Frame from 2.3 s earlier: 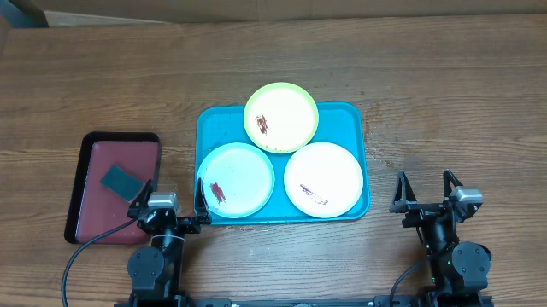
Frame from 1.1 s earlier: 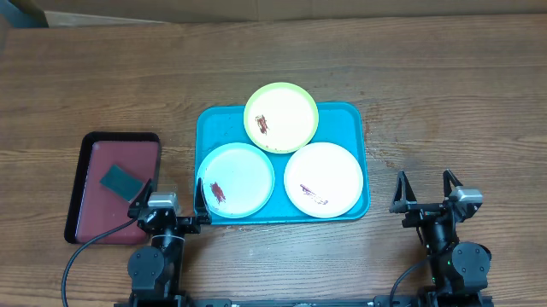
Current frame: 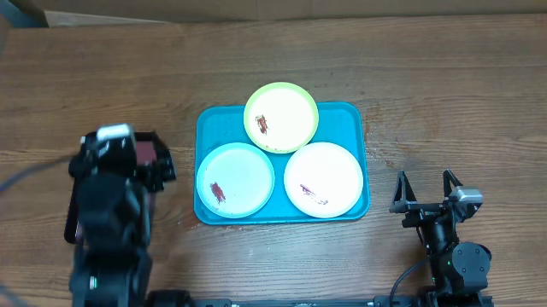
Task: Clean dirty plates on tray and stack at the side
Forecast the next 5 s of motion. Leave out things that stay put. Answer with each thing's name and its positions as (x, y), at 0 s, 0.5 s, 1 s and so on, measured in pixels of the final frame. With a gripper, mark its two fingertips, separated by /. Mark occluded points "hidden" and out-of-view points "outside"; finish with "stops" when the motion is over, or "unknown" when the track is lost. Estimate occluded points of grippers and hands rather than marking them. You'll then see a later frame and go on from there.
robot's left gripper: (95, 143)/(152, 133) (72, 182)/(112, 149) (97, 218)/(124, 181) (94, 195)/(117, 159) (111, 203)/(132, 170) (117, 181)/(117, 181) (125, 204)/(143, 169) (137, 188)/(140, 182) (108, 197)/(124, 170) (110, 201)/(127, 174) (136, 193)/(138, 190)

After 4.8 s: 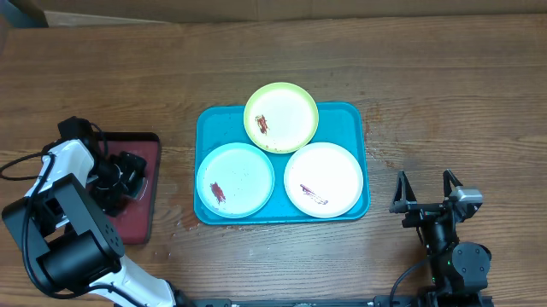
robot's left gripper: (124, 209)/(142, 177) (132, 196)/(141, 178) (112, 190)/(119, 179) (107, 204)/(127, 170) (114, 185)/(115, 184) (126, 201)/(137, 183) (126, 204)/(144, 171) (135, 192)/(139, 185) (110, 201)/(129, 172) (117, 193)/(126, 179) (122, 194)/(122, 194)

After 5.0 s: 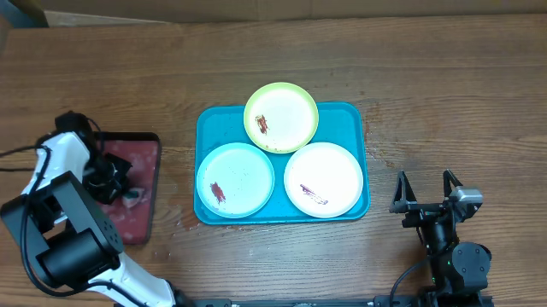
green and pink sponge: (127, 192) (94, 151) (108, 148) (93, 144) (78, 141) (79, 149) (91, 165) (106, 181) (116, 179) (168, 142) (238, 167)
robot's left gripper: (122, 194)/(122, 194) (93, 146)/(93, 146) (112, 146)/(112, 146) (101, 134)/(101, 134) (78, 136)/(78, 136) (80, 143)/(80, 143) (94, 165)/(94, 164) (106, 179)/(106, 179) (111, 176)/(111, 176) (146, 121)/(146, 121) (233, 159)/(233, 159)

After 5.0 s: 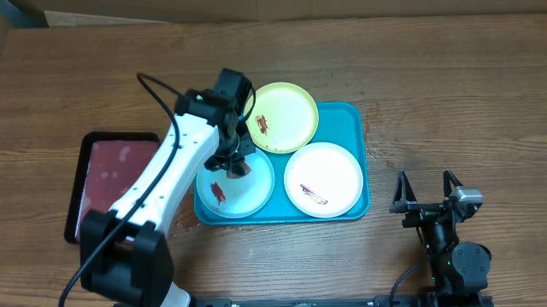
green and pink sponge: (238, 167) (249, 171) (249, 166) stops
robot's left gripper: (232, 158)/(232, 158) (241, 169)/(249, 165) (212, 150)/(251, 134) (170, 125)/(211, 101) (170, 132)/(210, 109) (169, 134)/(210, 111) (169, 134)/(210, 111) (169, 134)/(210, 111) (169, 136)/(210, 114) (178, 144)/(218, 125) (205, 152)/(240, 141)
robot's right gripper: (400, 172)/(444, 171) (400, 172)/(444, 171) (401, 170)/(445, 168) (398, 168)/(450, 147) (357, 97)/(390, 73) (279, 129)/(301, 120) (267, 158)/(279, 151) (263, 159)/(275, 153) (268, 167)/(277, 162) (270, 163)/(270, 163) (266, 166)/(269, 166)

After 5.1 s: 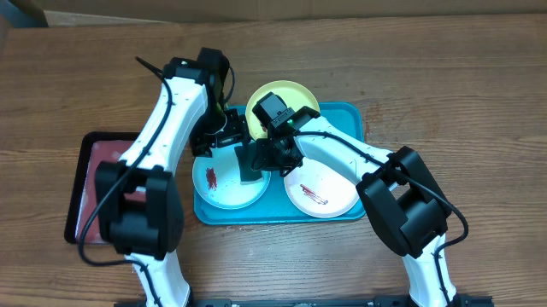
green and pink sponge: (249, 163) (249, 163) (250, 164) (250, 164) (250, 172) (226, 177) (213, 175) (224, 174) (214, 180) (191, 166) (201, 151)
light blue plate: (232, 172) (232, 173) (233, 173) (233, 173) (234, 174) (231, 174) (228, 174) (228, 177) (225, 181) (220, 177) (226, 174)
white plate: (323, 180) (323, 180) (323, 180) (323, 180) (323, 180) (320, 182) (317, 183) (316, 183) (313, 184) (305, 187) (305, 187)
teal tray: (282, 163) (282, 163) (282, 163) (282, 163) (282, 163) (278, 163) (274, 164) (273, 165) (270, 165) (263, 166) (263, 166)
robot's left gripper: (213, 155)/(244, 146) (229, 167)/(255, 160) (235, 166)/(258, 160) (237, 165)/(258, 158) (249, 168)/(252, 168) (220, 174)/(221, 174) (198, 165)/(198, 165) (230, 175)/(230, 175) (195, 187)/(195, 187) (170, 168)/(170, 168) (207, 149)/(207, 149)

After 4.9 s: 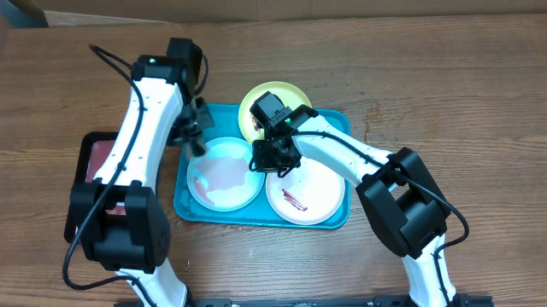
green and pink sponge: (196, 146) (220, 171) (184, 169) (115, 151) (86, 164) (80, 170) (77, 171) (77, 171) stops
light blue plate: (226, 174) (226, 174) (224, 175) (224, 172) (221, 128) (219, 118) (218, 119) (294, 113) (370, 106) (413, 105) (409, 114)
robot's left gripper: (194, 140)/(194, 139) (220, 168)/(221, 168) (176, 170)/(176, 170) (102, 130)/(102, 130) (69, 159)/(69, 159) (63, 164)/(63, 164) (62, 165)/(63, 165) (63, 165)/(63, 165) (63, 165)/(64, 165) (66, 163)/(66, 162) (68, 162)/(68, 161)
robot's right gripper: (264, 168)/(265, 168) (265, 168)/(265, 168) (260, 168)/(260, 168) (261, 162)/(261, 162) (254, 103)/(254, 103) (235, 106)/(235, 106) (245, 102)/(245, 102) (319, 80)/(319, 80) (434, 100)/(434, 100) (443, 120)/(448, 123) (385, 92)/(403, 100)

